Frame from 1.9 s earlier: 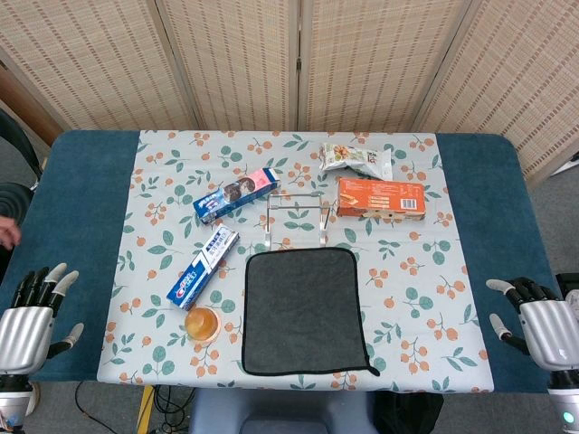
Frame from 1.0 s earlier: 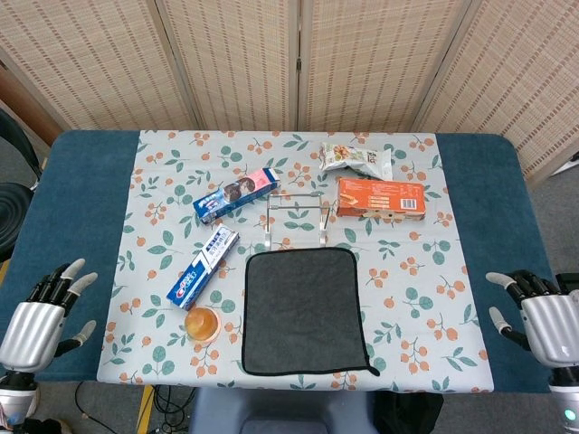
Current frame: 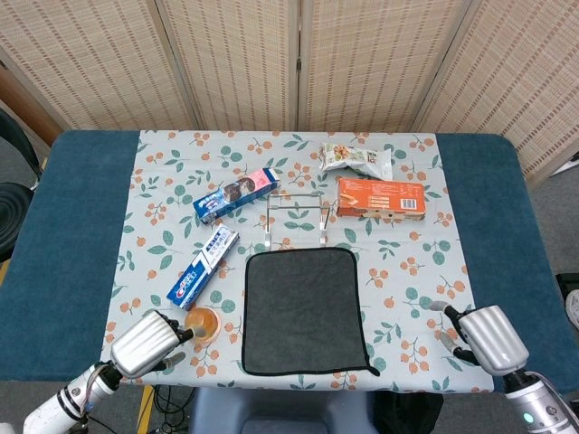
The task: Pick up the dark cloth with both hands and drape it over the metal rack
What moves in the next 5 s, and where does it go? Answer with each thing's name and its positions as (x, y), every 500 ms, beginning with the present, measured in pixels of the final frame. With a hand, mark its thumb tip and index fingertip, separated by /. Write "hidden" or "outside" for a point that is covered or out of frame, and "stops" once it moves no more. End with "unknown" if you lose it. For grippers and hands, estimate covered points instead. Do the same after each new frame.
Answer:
left robot hand: (184, 354)/(204, 332) (223, 369)/(245, 353) (241, 373)/(262, 357) (244, 373)/(265, 357) (249, 371)/(268, 355) (260, 365)/(269, 356) (258, 364)/(265, 357) (257, 364)/(263, 357) (257, 364)/(263, 357) (255, 363)/(261, 356) (252, 357)/(257, 352)
right robot hand: (441, 335)/(431, 307) (413, 350)/(400, 326) (404, 356)/(390, 334) (404, 356)/(390, 334) (404, 356)/(390, 333) (404, 355)/(390, 333) (389, 367)/(371, 340) (367, 363)/(351, 344) (360, 366)/(339, 344) (346, 359)/(334, 343) (344, 354)/(337, 343)

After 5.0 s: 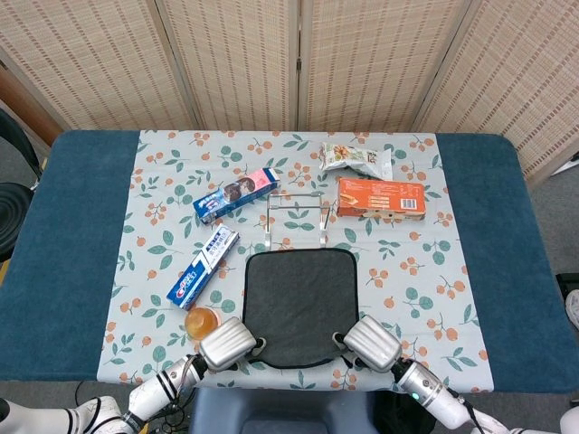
dark grey and blue cloth: (301, 308) (302, 297) (303, 278) (302, 256) (303, 232) (300, 217) (290, 204) (290, 201) (291, 204) (294, 223) (295, 223)
left robot hand: (252, 357)/(257, 352) (258, 331)/(264, 324) (268, 286)/(274, 275) (271, 244)/(275, 232) (264, 210)/(265, 196) (255, 184)/(256, 172) (242, 169)/(242, 156) (241, 165)/(241, 152) (239, 165)/(240, 143) (237, 178)/(237, 122) (215, 188)/(213, 129)
right robot hand: (344, 354)/(337, 343) (348, 327)/(344, 318) (348, 287)/(346, 276) (350, 250)/(349, 239) (351, 213)/(350, 202) (345, 194)/(346, 182) (335, 187)/(334, 175) (332, 180)/(330, 168) (330, 176)/(326, 155) (337, 185)/(325, 126) (351, 195)/(345, 147)

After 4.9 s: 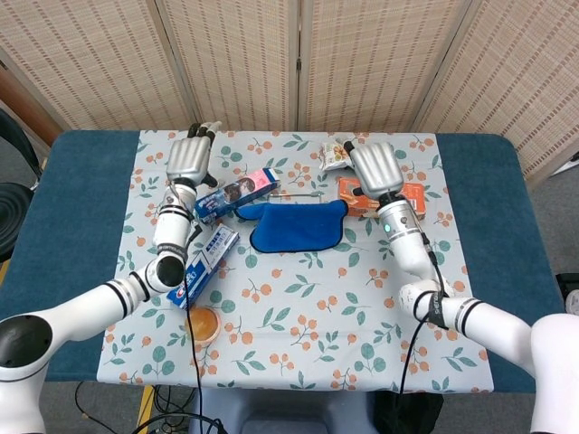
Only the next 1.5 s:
left robot hand: (223, 184)/(219, 124) (186, 208)/(188, 149) (133, 237)/(130, 179) (87, 277)/(79, 218)
right robot hand: (345, 192)/(337, 140) (378, 210)/(374, 174) (433, 244)/(427, 217) (493, 282)/(490, 254)

